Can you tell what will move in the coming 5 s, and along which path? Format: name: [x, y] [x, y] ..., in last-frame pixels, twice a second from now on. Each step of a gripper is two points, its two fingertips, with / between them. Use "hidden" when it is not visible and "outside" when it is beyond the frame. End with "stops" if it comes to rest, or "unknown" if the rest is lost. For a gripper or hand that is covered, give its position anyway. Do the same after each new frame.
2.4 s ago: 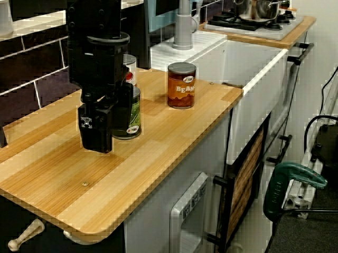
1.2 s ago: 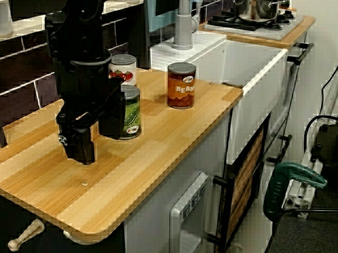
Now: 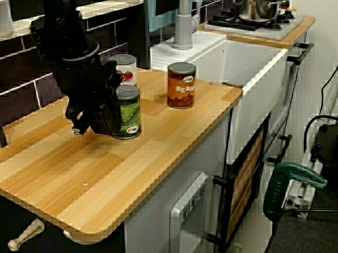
green peas can: [126, 112] [132, 106] [139, 101] [145, 95] stops
orange beans can: [182, 85] [182, 85] [182, 85] [182, 85] [182, 85] [182, 85] [182, 85] [182, 85] [179, 86] [176, 86] [173, 86]
black robot gripper: [101, 133]/[112, 131] [116, 128]/[127, 125] [130, 122]/[142, 120] [145, 117]/[156, 114] [171, 119]/[181, 96] [215, 120]/[225, 101] [241, 116]/[250, 100] [240, 107]/[245, 91] [227, 103]/[230, 88] [211, 101]/[212, 85] [194, 99]/[194, 82]

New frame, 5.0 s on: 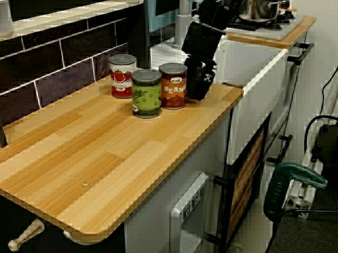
green peas can: [146, 94] [144, 94] [138, 97] [132, 101] [128, 105] [126, 108] stops
orange beans can: [173, 86] [166, 86] [154, 87] [138, 89] [126, 92] [122, 95] stops
black robot gripper: [194, 99]/[194, 82] [185, 98]/[184, 81] [171, 100]/[173, 83] [157, 106]/[158, 88] [148, 110]/[147, 92] [149, 110]/[144, 94] [145, 107]/[144, 90] [140, 102]/[145, 86] [135, 98]/[146, 81] [104, 93]/[117, 76] [87, 108]/[92, 90]

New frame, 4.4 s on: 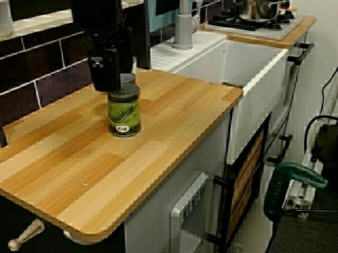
orange beans can: [121, 95] [121, 95] [121, 95] [121, 95] [121, 95] [129, 95] [136, 95] stops
black robot gripper: [108, 91]/[121, 73] [91, 105]/[97, 87] [87, 110]/[93, 92] [88, 112]/[95, 95] [88, 115]/[96, 98] [95, 110]/[104, 92] [101, 106]/[111, 87] [93, 111]/[101, 92] [86, 117]/[91, 96] [87, 121]/[84, 103] [95, 125]/[78, 111]

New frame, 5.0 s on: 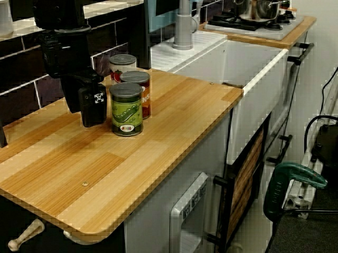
green peas can: [127, 109] [130, 109] [138, 107] [153, 104] [157, 103] [159, 103] [160, 102] [162, 101] [165, 100] [175, 99] [184, 98]
black robot gripper: [95, 125]/[78, 111] [117, 126]/[97, 114] [141, 127]/[118, 116] [168, 128]/[140, 117] [164, 129]/[136, 117] [152, 130]/[126, 116] [144, 126]/[119, 112] [151, 122]/[127, 110] [165, 123]/[140, 113] [171, 126]/[146, 116] [178, 128]/[151, 120]

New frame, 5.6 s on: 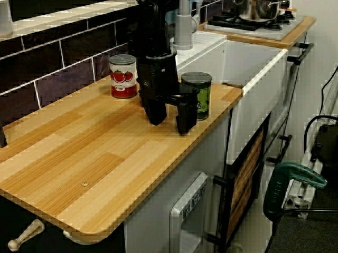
green peas can: [195, 96] [195, 96] [195, 96] [195, 96] [195, 96] [195, 96] [195, 96] [193, 96] [181, 91] [169, 87] [164, 86]
orange beans can: [153, 85] [153, 85] [153, 85] [153, 85] [153, 85] [153, 85] [153, 85] [152, 85] [146, 84] [141, 83] [136, 83]
black robot gripper: [185, 132]/[158, 123] [175, 131]/[158, 118] [165, 130]/[158, 112] [161, 124]/[171, 104] [167, 121]/[186, 100] [187, 122]/[204, 104] [208, 123]/[222, 107] [220, 123]/[232, 109] [199, 118]/[212, 104] [178, 113]/[192, 99] [173, 112]/[188, 98]

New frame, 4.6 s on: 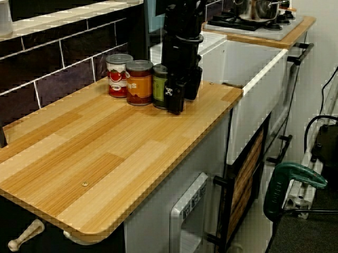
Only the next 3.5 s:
green peas can: [166, 86] [163, 86] [160, 85] stops
orange beans can: [139, 83] [136, 83] [132, 82] stops
black robot gripper: [174, 112]/[189, 99] [173, 111]/[187, 97] [172, 111]/[186, 96] [160, 111]/[175, 96] [141, 114]/[156, 97] [127, 114]/[144, 97] [116, 113]/[135, 97] [108, 112]/[128, 97]

